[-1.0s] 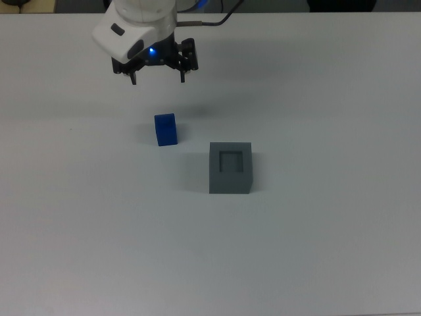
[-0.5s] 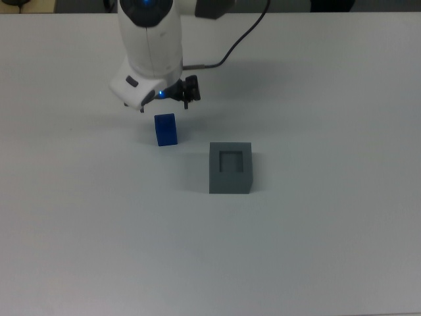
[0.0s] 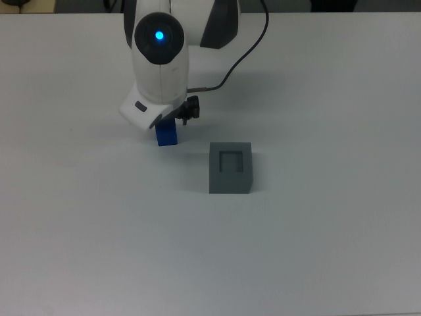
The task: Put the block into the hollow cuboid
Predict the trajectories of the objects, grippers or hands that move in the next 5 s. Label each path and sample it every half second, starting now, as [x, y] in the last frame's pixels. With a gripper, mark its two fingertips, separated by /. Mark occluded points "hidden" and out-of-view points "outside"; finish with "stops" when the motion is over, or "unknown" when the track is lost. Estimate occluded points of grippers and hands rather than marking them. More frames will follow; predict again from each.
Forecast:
blue block: [166, 130] [166, 130] [171, 140] [191, 147] [230, 150] [231, 152] stops
gripper: [148, 126]/[185, 122] [157, 128]/[177, 126] [160, 135]/[183, 133] [179, 139]/[203, 139] [217, 141]/[242, 140] [219, 143]/[243, 142] [217, 143]/[240, 142] [211, 143]/[239, 142] [196, 139]/[240, 138] [122, 106]/[169, 104] [62, 93]/[110, 97]

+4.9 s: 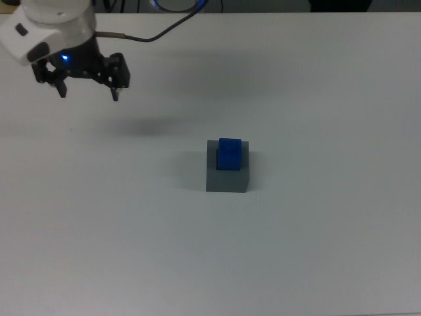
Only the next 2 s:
gripper: [67, 95]/[115, 98] [43, 89]/[90, 93] [44, 89]/[92, 94] [56, 84]/[103, 87] [70, 87]/[117, 89]

